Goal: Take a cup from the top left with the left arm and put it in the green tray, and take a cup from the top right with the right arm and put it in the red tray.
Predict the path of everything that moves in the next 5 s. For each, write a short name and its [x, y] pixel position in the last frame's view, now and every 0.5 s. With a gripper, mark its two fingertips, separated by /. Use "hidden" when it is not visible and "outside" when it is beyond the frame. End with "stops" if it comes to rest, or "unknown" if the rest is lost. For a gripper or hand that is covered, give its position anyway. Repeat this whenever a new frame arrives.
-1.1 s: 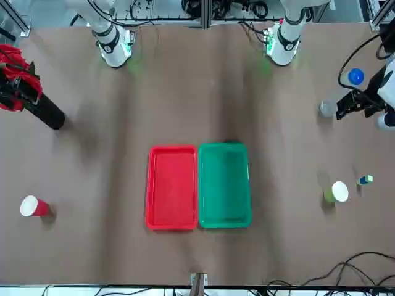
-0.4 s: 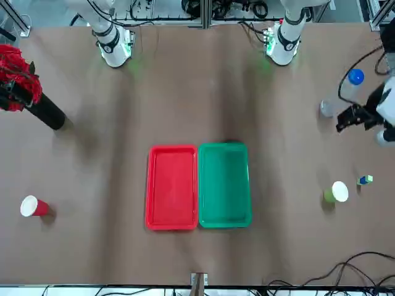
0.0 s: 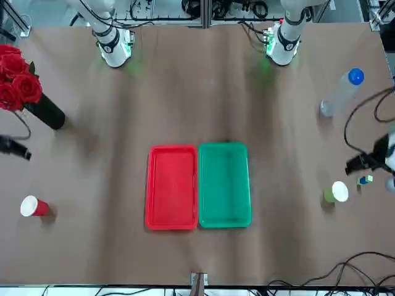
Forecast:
red paper cup: [35, 207] [35, 207] [35, 207] [35, 206] [35, 205] [54, 193] [74, 181] [109, 171] [143, 170] [159, 173] [166, 177]
green paper cup: [336, 192] [336, 192] [336, 192] [336, 192] [336, 192] [312, 183] [287, 173] hidden hidden hidden hidden
left gripper: [28, 160]/[31, 154] [39, 189]/[41, 183] [43, 200]/[45, 194] [44, 202]/[46, 194] [44, 204]/[46, 194] [59, 198]/[61, 188] [73, 191]/[77, 182] [108, 186]/[113, 177] [144, 185]/[149, 177] [163, 185]/[167, 178] [172, 186]/[175, 180]
right gripper: [347, 174]/[346, 168] [342, 194]/[340, 187] [331, 195]/[330, 189] [331, 196]/[329, 190] [331, 197]/[329, 191] [306, 188]/[303, 182] [281, 179]/[278, 173] [238, 169]/[235, 164] [224, 181]/[220, 175] [223, 190]/[220, 185] [224, 196]/[220, 191]

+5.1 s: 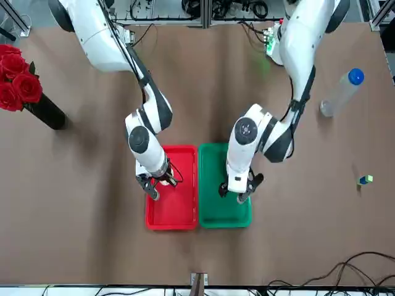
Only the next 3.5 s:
red paper cup: [167, 178] [169, 181] [172, 184] stops
left gripper: [173, 186]/[177, 180] [174, 189]/[178, 183] [175, 192]/[179, 185] [152, 197]/[156, 192] [86, 207]/[92, 200] [69, 183]/[73, 176] [51, 159]/[55, 153] [33, 136]/[36, 129]
right gripper: [224, 197]/[220, 192] [271, 186]/[267, 181] [318, 176]/[314, 169] [337, 142]/[335, 135] [336, 116]/[335, 110] [335, 118]/[333, 112] [333, 120]/[331, 114] [331, 122]/[330, 116]

